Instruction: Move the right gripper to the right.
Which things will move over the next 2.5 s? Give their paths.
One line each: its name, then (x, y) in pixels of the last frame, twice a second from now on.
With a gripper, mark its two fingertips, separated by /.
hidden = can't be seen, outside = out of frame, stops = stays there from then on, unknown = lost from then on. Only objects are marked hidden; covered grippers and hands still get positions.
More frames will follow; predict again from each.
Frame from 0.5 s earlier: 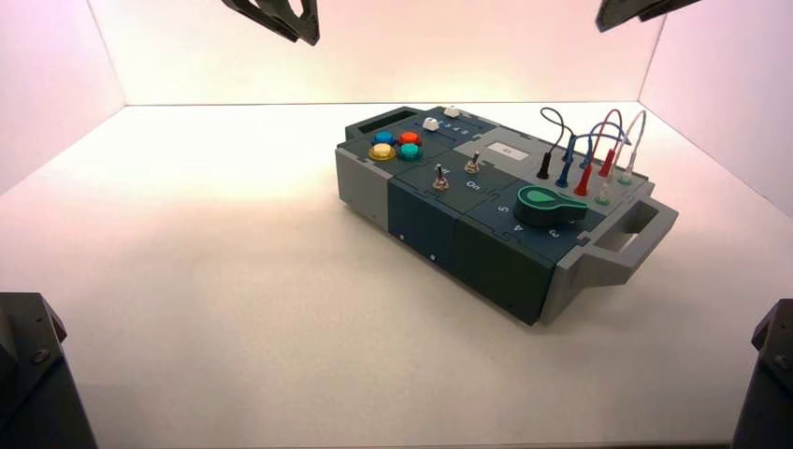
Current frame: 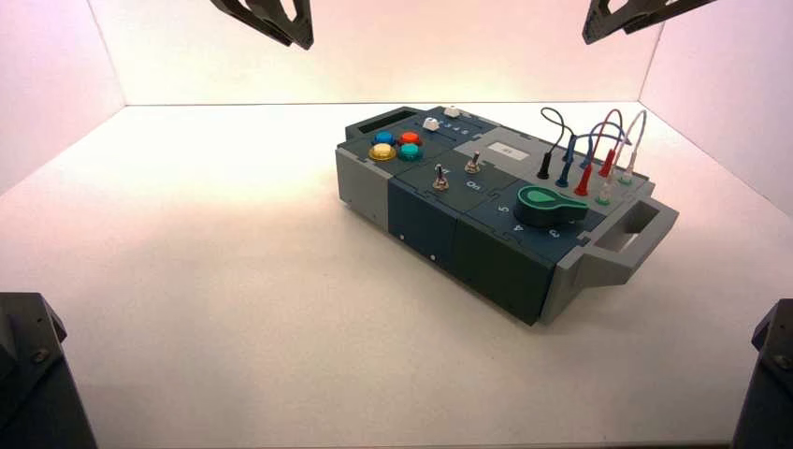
right gripper: (587, 43)/(628, 33) (587, 43)/(628, 33) (610, 38)/(647, 26) (724, 28)/(751, 23) outside outside

